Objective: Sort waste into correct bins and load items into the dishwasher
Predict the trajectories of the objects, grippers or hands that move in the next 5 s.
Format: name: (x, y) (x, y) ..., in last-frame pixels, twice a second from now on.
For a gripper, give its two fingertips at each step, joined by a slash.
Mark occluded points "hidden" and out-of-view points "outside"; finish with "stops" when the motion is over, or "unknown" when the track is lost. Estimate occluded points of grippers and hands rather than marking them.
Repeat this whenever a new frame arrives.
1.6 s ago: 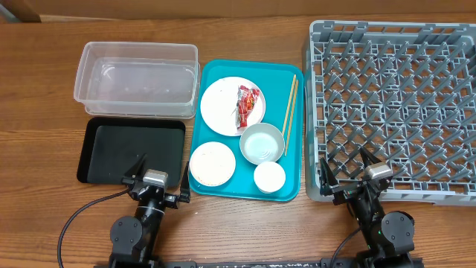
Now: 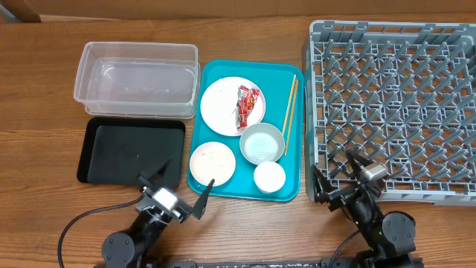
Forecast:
white cup: (269, 177) (269, 177) (269, 177) (269, 177) (270, 179) (267, 154) (265, 138) (277, 137) (295, 133) (344, 151) (338, 153)
robot's left gripper: (177, 152)/(212, 179) (172, 143)/(208, 168) (205, 130)/(232, 147) (245, 166)/(274, 179) (255, 173)/(258, 174) (254, 147)/(254, 147) (255, 135)/(255, 135) (255, 135)/(255, 135) (255, 135)/(254, 135) (244, 138)/(254, 137) (247, 154)/(260, 154)
robot's right gripper: (313, 165)/(346, 150) (327, 165)/(364, 154) (320, 149)/(358, 142) (319, 144)/(356, 141) (319, 144)/(356, 142) (319, 142)/(355, 140) (281, 152)/(303, 133) (261, 155)/(273, 136) (279, 150)/(292, 136) (340, 159)/(363, 165) (331, 148)/(359, 161)

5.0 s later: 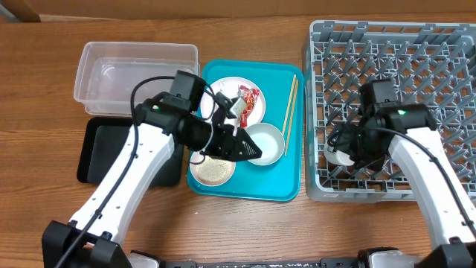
pinkish-white bowl: (213, 164) (213, 164) (213, 164) (213, 164) (213, 164) (207, 170) (182, 149) (175, 148) (166, 139) stops
white rice: (213, 166) (213, 166) hidden hidden hidden hidden (172, 151) (162, 159) (153, 160) stops
robot's left gripper: (247, 154)/(260, 154) (234, 155)/(253, 159) (258, 152)/(274, 160) (245, 161)/(259, 166) (227, 173)/(242, 176) (228, 177)/(228, 177) (198, 138)/(199, 138) (175, 137)/(175, 137) (163, 130)/(163, 130) stops
robot's right gripper: (331, 148)/(359, 161) (332, 119)/(367, 133) (336, 130)/(371, 141) (335, 133)/(371, 143) stops

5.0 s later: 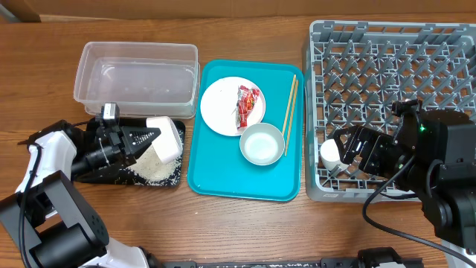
pinkish-white bowl: (164, 139) (194, 146) (216, 159) hidden (224, 165) stops
red wrapper: (247, 106) (247, 106) (247, 106) (247, 106) hidden (246, 99) (245, 80) (201, 67) (173, 66) (172, 76) (172, 86)
robot's left gripper: (160, 130)/(160, 130) (195, 145)/(195, 145) (236, 164)/(236, 164) (228, 158)/(240, 161) (224, 101)/(245, 105) (235, 119)/(250, 122) (235, 114)/(235, 114) (172, 85)/(172, 85) (167, 101)/(179, 99) (200, 84)/(223, 85) (217, 104)/(232, 107)

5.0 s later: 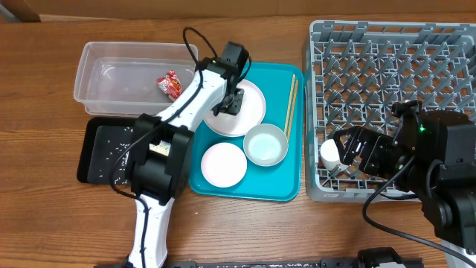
crumpled white napkin: hidden hidden (137, 98) hidden (126, 94) stops
robot's left gripper: (218, 106)/(231, 109) (201, 85)/(201, 85) (138, 87)/(159, 83) (153, 84)/(182, 84) (137, 122)/(183, 127) (104, 163)/(162, 170) (79, 146)/(136, 140) (103, 156)/(149, 150) (135, 160)/(172, 156) stops
robot's right gripper: (335, 136)/(372, 146) (335, 136)/(372, 146) (335, 136)/(372, 146) (335, 136)/(372, 146) (335, 136)/(372, 146) (335, 136)/(372, 146) (335, 136)/(372, 146) (331, 133)/(367, 145) (324, 130)/(360, 143) (321, 130)/(356, 144) (296, 121)/(327, 129)

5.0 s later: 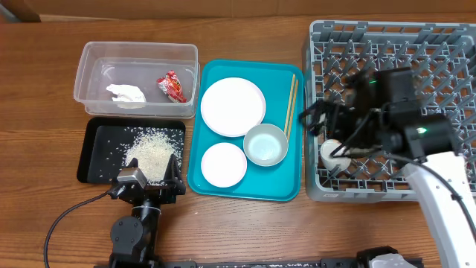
pinkish-white bowl: (224, 165) (224, 165) (218, 167) (208, 170) stops
pale grey bowl: (266, 144) (266, 144) (267, 147) (302, 126) (379, 90) (418, 94) (413, 99) (417, 98) (412, 97) (398, 103) (382, 111)
robot's right gripper: (296, 121)/(327, 129) (272, 151)/(298, 153) (287, 156)/(288, 156) (313, 133)/(313, 133) (419, 107)/(419, 107) (429, 115)/(429, 115) (423, 116)/(423, 116) (427, 114)/(427, 114) (423, 112)/(423, 112) (400, 119)/(402, 119) (383, 122)/(402, 128)

